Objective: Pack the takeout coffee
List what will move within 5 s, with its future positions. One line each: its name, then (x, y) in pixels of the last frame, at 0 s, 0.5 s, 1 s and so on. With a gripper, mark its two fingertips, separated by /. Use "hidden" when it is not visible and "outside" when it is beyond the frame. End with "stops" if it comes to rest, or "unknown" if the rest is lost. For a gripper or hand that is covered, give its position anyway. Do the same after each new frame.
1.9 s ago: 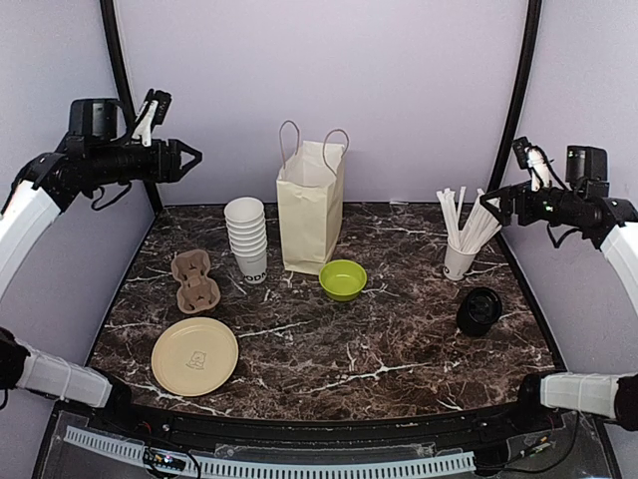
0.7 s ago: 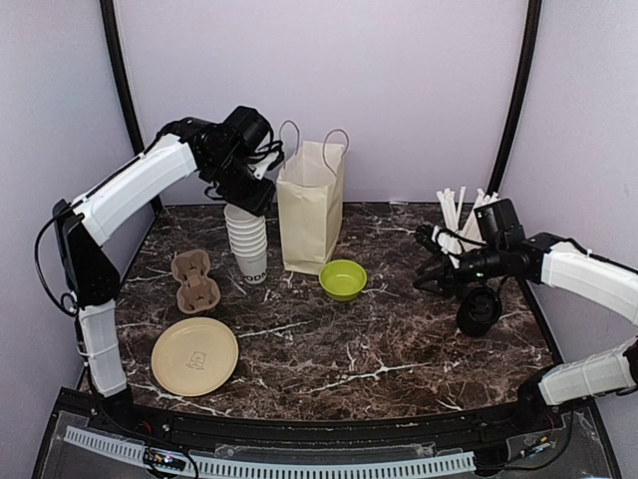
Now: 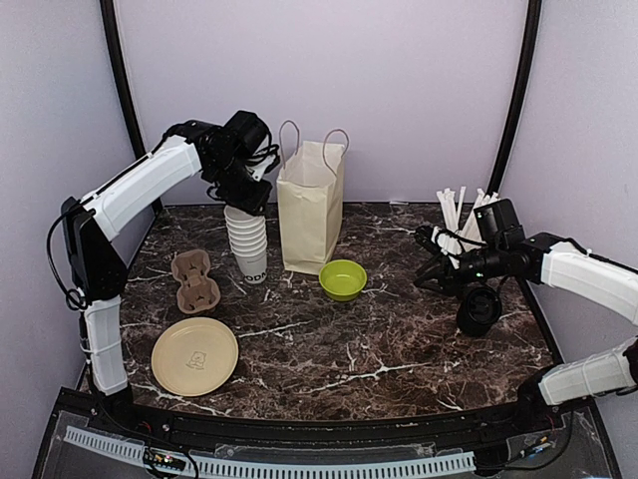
white paper cup: (246, 225) (245, 225) (238, 220) (235, 219) (232, 218) (230, 211) (224, 204) (225, 190) (235, 165) (325, 266) (351, 317)
stack of white paper cups: (248, 243) (247, 243) (240, 239) (239, 236) (236, 235) (233, 229) (231, 227) (233, 226) (233, 226) hidden (233, 226)
robot's left gripper: (254, 209)/(264, 213) (258, 214)/(260, 214) (252, 211)/(253, 211) (247, 204)/(249, 204) (243, 202)/(244, 203) (241, 201)/(242, 202) (238, 194)/(239, 195) (241, 181)/(242, 181) (258, 158)/(259, 159) (330, 261)/(331, 263) (372, 334)/(372, 335)
robot's right gripper: (415, 283)/(418, 274) (416, 282)/(418, 274) (416, 282)/(418, 276) (416, 283)/(418, 277) (416, 283)/(418, 278) (416, 283)/(418, 278) (417, 283)/(419, 278) (417, 284)/(418, 279) (417, 283)/(419, 278) (417, 284)/(419, 280) (436, 266)/(440, 259)

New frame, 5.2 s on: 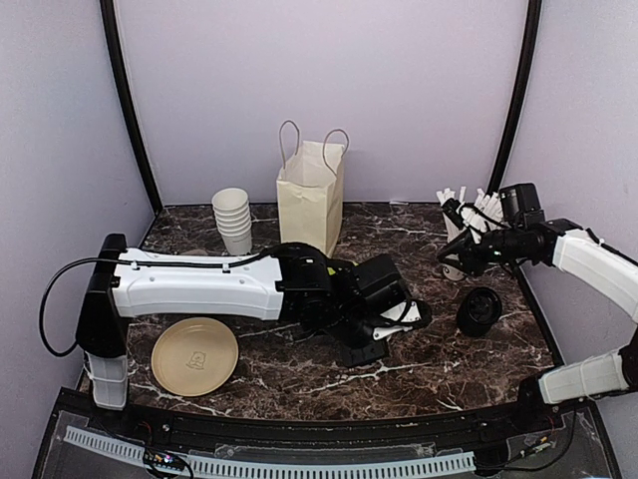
black cup lid: (482, 304) (482, 304) (482, 304) (482, 304) (481, 301) (472, 280) (463, 258) (454, 240) (449, 228) stops
robot's left gripper: (377, 346)/(377, 347) (375, 347)/(377, 357) (377, 313)/(388, 350) (373, 286)/(393, 327) (370, 285)/(391, 323) (369, 284)/(390, 321) (364, 269)/(390, 314) (383, 212)/(415, 262) (418, 211)/(447, 262) (430, 211)/(458, 258) (431, 206)/(461, 249)
robot's right gripper: (440, 258)/(447, 249) (462, 264)/(470, 254) (483, 276)/(492, 266) (489, 295)/(497, 286) (491, 294)/(494, 290) (493, 285)/(494, 285) (475, 261)/(476, 260) (449, 234)/(449, 233) (441, 228)/(441, 228) stops

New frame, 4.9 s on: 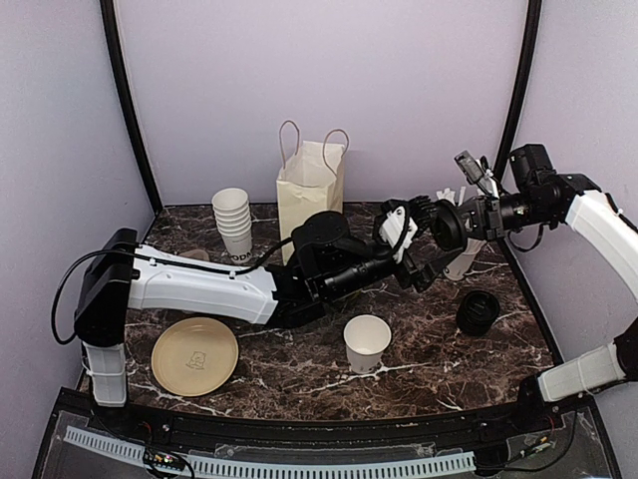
white paper cup: (367, 344) (367, 344) (367, 344) (367, 344) (367, 344) (356, 344) (341, 341) (333, 343) stops
black cup lid: (449, 227) (450, 227) (428, 240) (376, 276) (319, 290) (282, 272) (274, 275) (289, 297) (304, 311) (318, 319) (328, 329)
robot's left gripper: (431, 207)/(460, 251) (431, 209)/(458, 246) (421, 221)/(444, 257) (364, 261)/(381, 297) (307, 270)/(324, 305) (267, 252)/(289, 285) (262, 257)/(283, 290) (274, 272)/(292, 306) (307, 295)/(320, 329) (324, 300)/(336, 331) (325, 309)/(336, 340)
robot's right gripper: (438, 227)/(438, 227) (437, 229)/(437, 228) (443, 229)/(445, 226) (433, 283)/(439, 271) (404, 344)/(403, 322) (375, 358)/(370, 336) (360, 370)/(353, 347) (362, 361)/(355, 333) (392, 323)/(389, 297) (396, 321)/(394, 298) (396, 324)/(395, 301)

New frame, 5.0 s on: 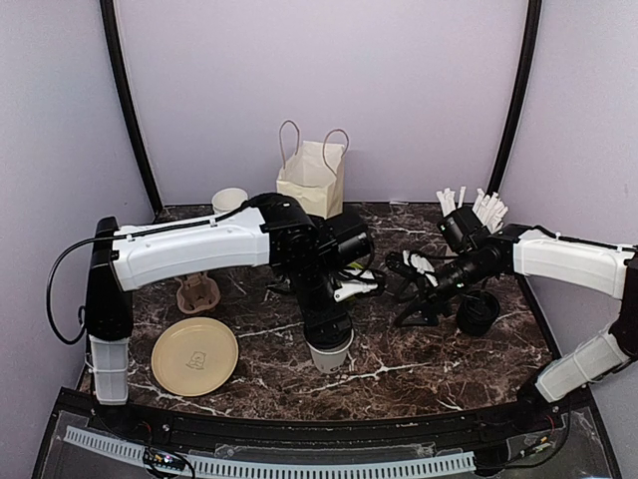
robot's left gripper: (325, 310)/(336, 341) (328, 314)/(338, 344) (330, 315)/(340, 345) (332, 318)/(343, 349) (333, 311)/(344, 341) (324, 311)/(336, 341) (328, 317)/(340, 348) (330, 310)/(346, 350) (303, 284)/(325, 319) (296, 307)/(322, 320) (311, 316)/(331, 324)
robot's right gripper: (396, 324)/(395, 301) (397, 325)/(395, 302) (397, 326)/(395, 303) (397, 326)/(395, 303) (397, 326)/(395, 303) (397, 326)/(395, 304) (396, 327)/(395, 304) (396, 327)/(394, 305) (392, 313)/(394, 296) (374, 339)/(374, 337) (361, 335)/(361, 336)

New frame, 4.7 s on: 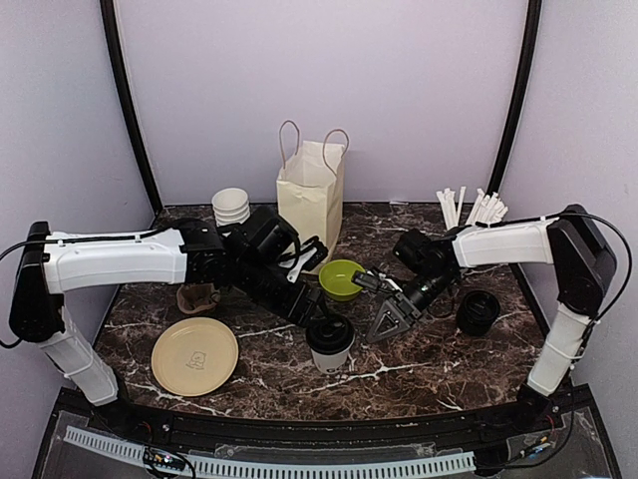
robot's left gripper: (304, 310)/(328, 320) (314, 322)/(333, 330) (316, 323)/(333, 329) (315, 323)/(331, 329) (314, 322)/(332, 328) (302, 317)/(327, 326) (301, 309)/(323, 317) (299, 318)/(319, 325) (307, 323)/(323, 328) (308, 325)/(324, 330) (304, 321)/(324, 328)
robot's right gripper: (368, 341)/(368, 340) (359, 336)/(359, 337) (353, 335)/(355, 337) (353, 336)/(355, 338) (353, 336)/(356, 337) (346, 321)/(350, 319) (348, 321)/(352, 317) (352, 327)/(356, 324) (350, 333)/(351, 334) (349, 335)/(352, 336) (349, 331)/(354, 330)

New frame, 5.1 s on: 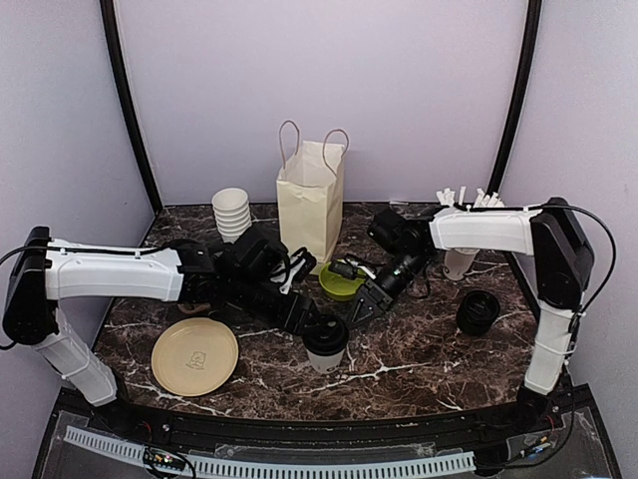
robot's left gripper: (300, 319)/(322, 326) (287, 307)/(307, 313) (281, 328)/(303, 330) (288, 329)/(306, 330) (289, 328)/(305, 329) (290, 328)/(303, 328) (289, 319)/(310, 324) (300, 306)/(326, 321) (305, 307)/(328, 337) (304, 310)/(325, 340) (310, 312)/(331, 340)
robot's right gripper: (349, 327)/(354, 325) (362, 340)/(368, 332) (351, 339)/(355, 333) (346, 340)/(351, 334) (342, 343)/(349, 339) (341, 344)/(349, 340) (343, 342)/(349, 333) (354, 319)/(360, 307) (367, 311)/(373, 294) (350, 316)/(357, 306) (346, 326)/(355, 320)

